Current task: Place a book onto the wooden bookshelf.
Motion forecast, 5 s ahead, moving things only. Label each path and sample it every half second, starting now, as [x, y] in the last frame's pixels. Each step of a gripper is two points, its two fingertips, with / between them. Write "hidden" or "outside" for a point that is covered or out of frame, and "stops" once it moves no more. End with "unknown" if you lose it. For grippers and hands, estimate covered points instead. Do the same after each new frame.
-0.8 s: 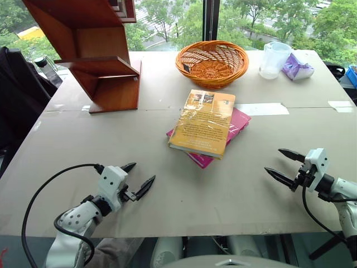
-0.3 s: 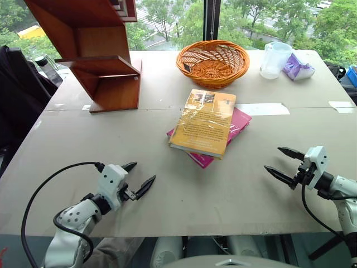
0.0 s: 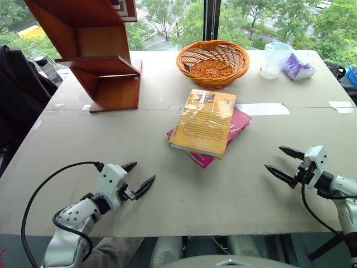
yellow book: [204, 122] [204, 122] [203, 119] [194, 118] [184, 119] [184, 119] [191, 119] [199, 119] [172, 55] [134, 33] [112, 41]
left gripper: [137, 162]/[156, 175] [126, 140]/[142, 159] [118, 132]/[134, 154] [113, 136]/[129, 157] [112, 140]/[129, 157] [141, 132]/[146, 145] [167, 124]/[164, 134] [181, 119]/[177, 128] [159, 63]/[150, 61] [110, 38]/[100, 26] [83, 42]/[77, 25]
right gripper: [278, 147]/[264, 165] [252, 103]/[244, 111] [244, 95]/[240, 99] [223, 99]/[221, 101] [212, 100]/[210, 103] [227, 103]/[221, 121] [237, 109]/[227, 139] [236, 117]/[226, 149] [257, 81]/[254, 108] [264, 63]/[266, 86] [263, 63]/[259, 82]

